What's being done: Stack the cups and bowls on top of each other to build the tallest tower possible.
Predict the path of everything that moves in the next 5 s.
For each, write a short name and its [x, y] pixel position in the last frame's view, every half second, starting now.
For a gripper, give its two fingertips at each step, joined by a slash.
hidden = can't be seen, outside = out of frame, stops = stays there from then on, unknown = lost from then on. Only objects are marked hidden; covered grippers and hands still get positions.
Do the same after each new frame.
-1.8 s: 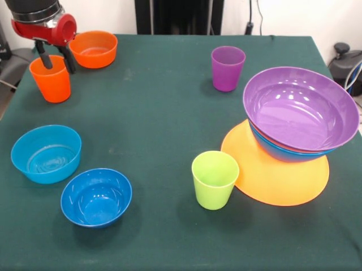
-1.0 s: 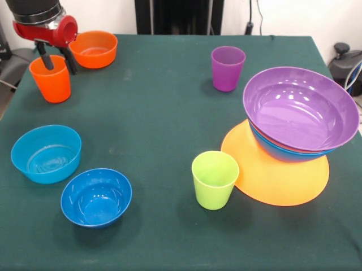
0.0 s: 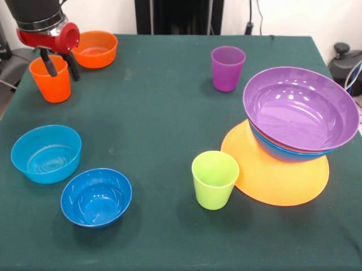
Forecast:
orange cup: [51, 78] [51, 78] [51, 78] [51, 78] [51, 78] [51, 78] [54, 78] [57, 79] [57, 79] [58, 78] [66, 76]
gripper: [74, 79]/[58, 75] [83, 87]/[68, 84] [88, 89]/[73, 86] [73, 82]/[58, 79] [44, 73]/[31, 68] [36, 68]/[23, 63] [51, 64]/[39, 59] [57, 64]/[44, 60] [56, 64]/[43, 60] [64, 70]/[50, 66] [68, 72]/[57, 69]

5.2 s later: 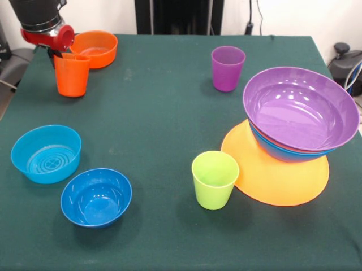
orange cup: [72, 75] [71, 75] [70, 62] [85, 49] [138, 46] [219, 47] [274, 52] [302, 65] [306, 80] [277, 93] [283, 93]
gripper: [63, 71]/[62, 71] [62, 71]/[62, 71] [61, 57]/[61, 57] [70, 43]/[70, 43] [120, 41]/[120, 41] [199, 43]/[199, 43] [254, 47]/[254, 47] [287, 61]/[287, 61] [288, 75]/[288, 75] [261, 85]/[261, 85] [266, 85]/[266, 85]

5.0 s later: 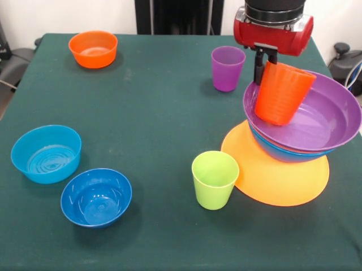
orange cup: [283, 93] [288, 95] [293, 94] [301, 86] [310, 75] [313, 75] [313, 78] [315, 84] [314, 88] stops
large purple bowl: [302, 110] [303, 110] [304, 111] [303, 111] [303, 110] [304, 109] [308, 104] [307, 108] [305, 112] stops
red bowl: [295, 121] [297, 121] [297, 121] [296, 121] [296, 121] [297, 120] [301, 115] [300, 119] [299, 123] stops
large blue bowl: [294, 128] [295, 128] [296, 128] [295, 127] [295, 127] [296, 126] [300, 121] [299, 125] [297, 129] stops
gripper: [266, 86]/[266, 86] [271, 87]/[271, 87] [277, 88]/[277, 88] [284, 79]/[284, 79] [295, 66]/[295, 66] [299, 67]/[299, 67] [297, 71]/[297, 71] [297, 78]/[297, 78] [295, 84]/[295, 84] [296, 85]/[296, 85] [297, 81]/[297, 81]

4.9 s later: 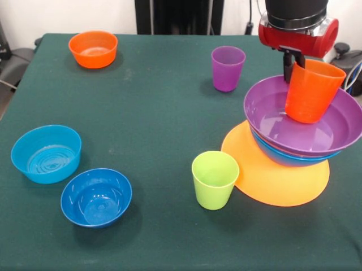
orange cup: [313, 91] [316, 78] [316, 78] [313, 83] [311, 85] [313, 84] [320, 80] [319, 80] [318, 82] [317, 80] [313, 78]
large purple bowl: [304, 114] [304, 115] [304, 117] [306, 114] [310, 111] [308, 113] [307, 115] [310, 112] stops
red bowl: [298, 125] [298, 126] [298, 128] [300, 125] [303, 122] [302, 124] [301, 126] [303, 123] stops
large blue bowl: [296, 131] [296, 132] [296, 134] [298, 130] [302, 128] [301, 130] [299, 132] [302, 129] stops
gripper: [296, 83]/[296, 83] [299, 71]/[299, 71] [299, 71]/[299, 71] [295, 78]/[295, 78] [294, 79]/[294, 79] [297, 77]/[297, 77] [304, 72]/[304, 72] [304, 72]/[304, 72] [302, 74]/[302, 74] [303, 71]/[303, 71] [297, 72]/[297, 72]

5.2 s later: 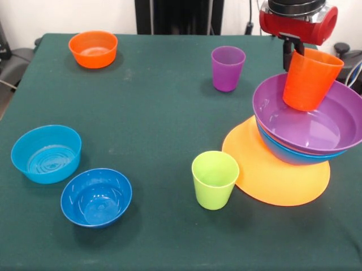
orange cup: [311, 78] [313, 83] [317, 87] [320, 89] [319, 89] [318, 89] [318, 88] [326, 86] [330, 85] [323, 85] [307, 89]
gripper: [295, 72]/[295, 72] [296, 76]/[296, 76] [300, 80]/[300, 80] [302, 81]/[302, 81] [302, 81]/[302, 81] [301, 81]/[301, 81] [301, 81]/[301, 81] [309, 79]/[309, 79] [313, 77]/[313, 77] [306, 77]/[306, 77] [298, 77]/[293, 75]

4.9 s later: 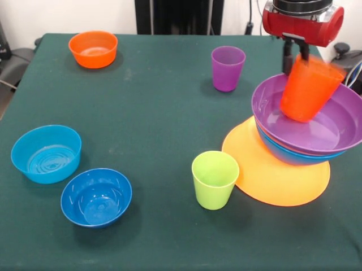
orange cup: [310, 88] [300, 94] stops
gripper: [298, 76]/[298, 76] [306, 79]/[283, 72] [307, 78]/[283, 71] [315, 66]/[290, 60] [325, 48]/[297, 43] [312, 51]/[285, 45] [256, 57]/[233, 49] [148, 48]/[131, 38] [67, 45]/[51, 35] [66, 58]/[49, 49] [76, 57]/[61, 49]

